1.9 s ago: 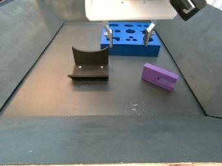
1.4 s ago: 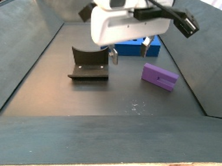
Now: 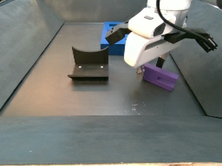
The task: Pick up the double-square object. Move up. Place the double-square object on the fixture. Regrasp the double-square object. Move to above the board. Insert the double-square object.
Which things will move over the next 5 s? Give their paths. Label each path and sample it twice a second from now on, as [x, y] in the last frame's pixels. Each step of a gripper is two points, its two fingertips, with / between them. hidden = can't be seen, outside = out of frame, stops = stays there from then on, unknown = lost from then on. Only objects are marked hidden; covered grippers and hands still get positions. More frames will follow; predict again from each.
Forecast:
purple double-square object: [160, 77] [158, 77] [157, 77] [158, 76] [160, 73] [164, 61] [167, 49] [171, 36] [156, 41] [133, 47] [115, 39]
gripper: [141, 78]/[157, 69] [146, 77]/[153, 72] [145, 75]/[152, 71] [145, 76]/[153, 72] [147, 69]/[155, 65] [149, 59]/[157, 55] [152, 44]/[161, 40] [155, 29]/[165, 26] [138, 38]/[151, 38] [122, 43]/[136, 43] [106, 40]/[119, 41]

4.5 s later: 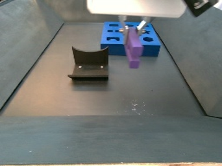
purple double-square object: [133, 47] [115, 39] [100, 30] [89, 22] [90, 26] [90, 45] [89, 55] [89, 57] stops
gripper: [122, 43]/[136, 43] [106, 40]/[119, 41] [91, 18]/[104, 19] [82, 15]/[96, 16] [83, 18]/[96, 18] [84, 39]/[96, 39] [83, 48]/[94, 48] [76, 48]/[101, 48] [72, 32]/[99, 32] [69, 14]/[99, 13] [72, 4]/[101, 3]

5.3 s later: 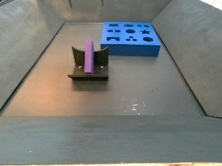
purple double-square object: [89, 57] [89, 57] [89, 57] [89, 57] [89, 57] [89, 57] [89, 57] [89, 57] [89, 57] [88, 53] [80, 38]
gripper: [72, 5]/[101, 4] [72, 7]/[102, 4] [72, 7]/[102, 5] [73, 6]/[104, 5] [73, 4]/[104, 3] [73, 5]/[104, 2] [77, 26]/[106, 23] [79, 44]/[105, 42] [79, 55]/[104, 54] [83, 52]/[95, 51] [75, 36]/[89, 35]

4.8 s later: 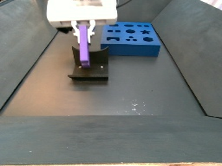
purple double-square object: [84, 46] [75, 25] [66, 7] [62, 1] hidden hidden hidden hidden hidden hidden hidden
gripper: [79, 43]/[91, 43] [70, 24]/[85, 24] outside outside outside outside outside outside outside outside outside

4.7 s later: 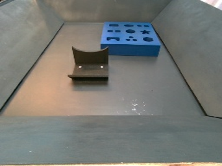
purple double-square object: hidden hidden hidden [122, 1] [117, 3] [113, 8] [112, 12] [113, 15] [113, 18] [114, 23] [115, 28]
gripper: outside outside outside outside outside [114, 1]/[114, 4] [114, 9]/[114, 12] [113, 13]/[113, 17] [115, 13]/[115, 17] [119, 15]/[119, 19] [117, 23]/[117, 27]

